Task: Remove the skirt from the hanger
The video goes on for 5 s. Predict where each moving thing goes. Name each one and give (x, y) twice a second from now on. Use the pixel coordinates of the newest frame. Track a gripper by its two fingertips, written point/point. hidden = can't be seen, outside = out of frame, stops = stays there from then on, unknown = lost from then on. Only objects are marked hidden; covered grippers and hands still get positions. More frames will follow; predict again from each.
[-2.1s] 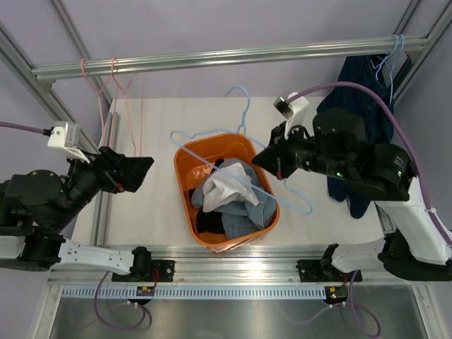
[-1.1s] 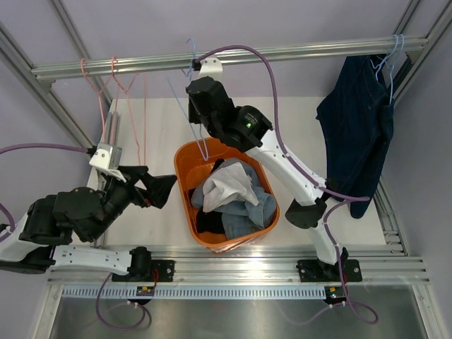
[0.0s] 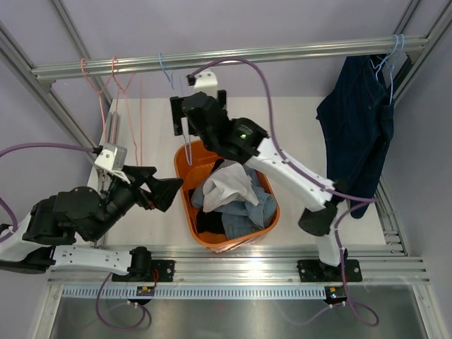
light blue wire hanger: (178, 109) (207, 105) (208, 105) (206, 104) (203, 103) (205, 104) (202, 105) (196, 105) (198, 105) (191, 105) (193, 105)
light blue wire hanger: (380, 71) (380, 71) (380, 71) (380, 71) (379, 71) (373, 67) (361, 65) (332, 90) (293, 131) (288, 141) (283, 147)
dark denim skirt: (351, 126) (351, 126) (351, 126) (351, 126) (348, 124) (343, 119) (338, 119) (319, 142) (298, 174) (297, 187) (293, 195)
robot's left gripper: (157, 169)/(183, 179) (207, 169)/(235, 188) (193, 169)/(218, 188) (188, 169)/(212, 189) (190, 170)/(215, 192) (197, 173)/(221, 194) (200, 176)/(223, 197) (219, 154)/(247, 178) (260, 134)/(294, 157) (273, 125)/(309, 144) (278, 116)/(307, 128)
robot's right gripper: (181, 117)/(210, 112) (365, 91)/(398, 101) (351, 116)/(375, 123) (358, 111)/(381, 118) (359, 117)/(363, 118) (354, 112)/(354, 112) (350, 109)/(350, 108) (328, 132)/(328, 132) (304, 175)/(304, 175) (299, 186)/(299, 185) (298, 193)/(298, 193)

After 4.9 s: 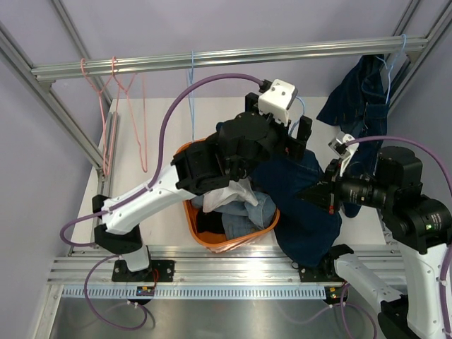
light blue wire hanger: (191, 105) (205, 105) (194, 105) (195, 105) (195, 105) (195, 105) (195, 105) (197, 105) (200, 105) (196, 105) (191, 106)
light blue wire hanger: (284, 147) (277, 147) (236, 126) (231, 120) (228, 117) (225, 115) (226, 117) (220, 127) (196, 144) (174, 156) (153, 168)
dark denim skirt: (293, 194) (295, 198) (273, 179) (265, 172) (260, 168) (259, 164) (271, 163) (279, 173) (279, 171) (311, 181) (345, 193)
white garment: (228, 187) (228, 187) (226, 190) (223, 197) (222, 199) (222, 200) (222, 209) (225, 213) stops
pink wire hanger: (130, 113) (130, 113) (130, 113) (130, 113) (130, 113) (130, 113) (130, 113) (130, 113) (129, 113) (120, 113) (111, 113)
robot's left gripper: (275, 115)/(309, 130) (292, 124)/(296, 126) (244, 93)/(249, 94) (242, 87)/(246, 88) (238, 83)/(242, 84) (234, 81)/(238, 83) (231, 74)/(236, 75) (224, 95)/(228, 96) (198, 107)/(202, 109) (138, 119)/(143, 121) (145, 109)/(145, 109)
robot's right gripper: (298, 193)/(298, 193) (292, 193)/(306, 176) (287, 171)/(298, 153) (293, 178)/(304, 159) (295, 184)/(309, 168) (305, 172)/(305, 172) (336, 170)/(336, 170) (354, 161)/(354, 161) (349, 148)/(349, 148) (380, 143)/(380, 143) (346, 143)/(346, 143)

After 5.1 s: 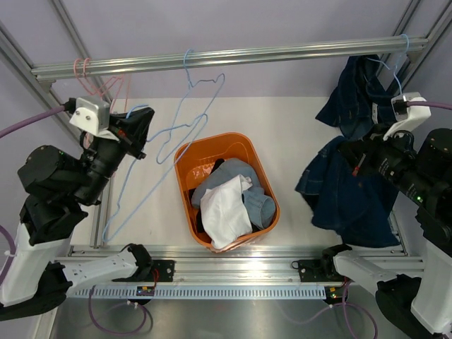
light blue wire hanger: (191, 106) (198, 106) stops
light blue wire hanger: (150, 169) (149, 174) (138, 180) (144, 182) (140, 188) (137, 192) (155, 178) (160, 176) (173, 164) (203, 159) (235, 162)
dark denim skirt: (350, 194) (276, 157) (248, 168) (228, 145) (225, 150) (222, 173) (223, 216) (224, 218) (226, 215) stops
robot's left gripper: (153, 109)/(153, 109) (147, 116)/(148, 117) (121, 124)/(121, 124) (123, 129)/(123, 129) (121, 136)/(121, 136) (126, 139)/(126, 140) (139, 119)/(139, 119) (157, 117)/(157, 117) (177, 103)/(177, 103) (218, 91)/(219, 92) (261, 103)/(262, 103)
robot's right gripper: (338, 143)/(338, 143) (322, 89)/(322, 89) (230, 106)/(230, 106) (216, 79)/(216, 79) (200, 67)/(200, 67) (214, 115)/(214, 115) (225, 195)/(225, 195) (218, 195)/(221, 194) (236, 180)/(262, 176) (259, 169)/(281, 170) (243, 145)/(253, 142)

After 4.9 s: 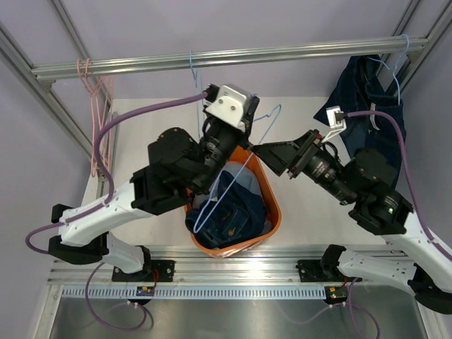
light blue wire hanger: (234, 161) (237, 164) (245, 161) (256, 154) (263, 142) (244, 131) (233, 113) (226, 103) (225, 105) (236, 105) (226, 105)
pink wire hanger: (101, 114) (106, 114) (105, 114) (110, 114) (115, 114) (109, 114) (114, 114) (106, 114) (113, 114) (115, 114) (103, 114)
robot's left gripper: (256, 98)/(256, 98) (262, 106)/(262, 106) (259, 108)/(260, 108) (219, 89)/(260, 107) (135, 59)/(177, 70) (146, 69)/(187, 84) (141, 75)/(181, 91) (136, 79)/(175, 96) (137, 81)/(176, 99) (145, 88)/(183, 105) (181, 115)/(215, 131)
robot's right gripper: (252, 146)/(261, 144) (236, 150)/(242, 145) (234, 146)/(234, 145) (231, 146)/(231, 146) (236, 128)/(236, 128) (223, 115)/(223, 115) (218, 95)/(218, 95) (215, 84)/(215, 84) (221, 86)/(216, 91) (233, 100)/(227, 106) (280, 106)/(292, 111)

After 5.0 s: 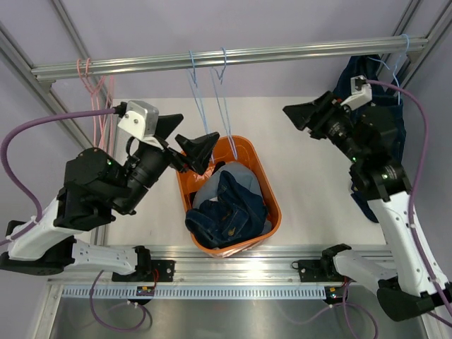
light blue wire hanger: (388, 73) (388, 73) (388, 73) (389, 73) (390, 72) (382, 71) (355, 85) (321, 108) (307, 124) (296, 137) (294, 132)
buttoned denim skirt with white label: (367, 133) (367, 133) (367, 133) (365, 132) (361, 131) (355, 138) (340, 149) (321, 164) (313, 178) (305, 189) (304, 187)
pink wire hanger: (102, 114) (112, 114) (104, 114) (112, 114) (114, 114) (103, 114) (104, 114) (105, 114) (108, 114) stops
robot's left gripper: (183, 116)/(217, 133) (191, 131)/(222, 148) (222, 149)/(248, 172) (215, 154)/(237, 180) (215, 154)/(238, 180) (230, 156)/(253, 181) (232, 150)/(256, 176) (263, 121)/(292, 144) (286, 108)/(317, 127) (291, 106)/(321, 121) (307, 107)/(311, 109)
robot's right gripper: (285, 108)/(298, 114) (351, 121)/(373, 135) (384, 102)/(413, 113) (392, 107)/(413, 108) (385, 111)/(386, 111) (378, 103)/(380, 103) (367, 95)/(368, 95) (332, 140)/(333, 140) (312, 162)/(313, 162) (310, 165)/(312, 164) (313, 161)/(314, 160)

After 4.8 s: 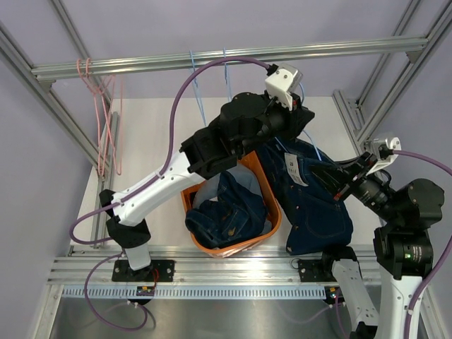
light blue wire hanger: (200, 105) (200, 105) (200, 105) (201, 105) (200, 105) (201, 105) (199, 104) (188, 98) (201, 106) (200, 105) (197, 105)
light blue wire hanger: (230, 105) (229, 105) (225, 105) (223, 105) (224, 105) (228, 105) (222, 105) (206, 106) (220, 142) (228, 152) (229, 153)
light blue wire hanger: (299, 136) (284, 125) (276, 119) (269, 112) (266, 107) (264, 102) (264, 101) (233, 86) (243, 96) (263, 110) (267, 113)
buttoned denim skirt with white label: (307, 189) (298, 181) (293, 177) (290, 175) (295, 174) (308, 176) (306, 173) (256, 128) (273, 154) (283, 174) (286, 178)
robot's left gripper: (308, 110)/(311, 112) (290, 100)/(294, 102) (285, 93)/(289, 95) (278, 86)/(281, 88) (273, 82)/(277, 84) (270, 76)/(274, 77) (274, 80)/(278, 81) (236, 61)/(240, 62) (256, 72)/(260, 73) (277, 86)/(280, 87) (285, 92)/(288, 94)
robot's right gripper: (311, 164)/(312, 163) (305, 158)/(321, 157) (317, 172)/(340, 169) (311, 185)/(333, 182) (319, 185)/(319, 185) (351, 182)/(351, 182) (372, 185)/(372, 185) (413, 197)/(413, 197) (329, 164)/(355, 166) (321, 133)/(344, 138) (303, 126)/(322, 124)

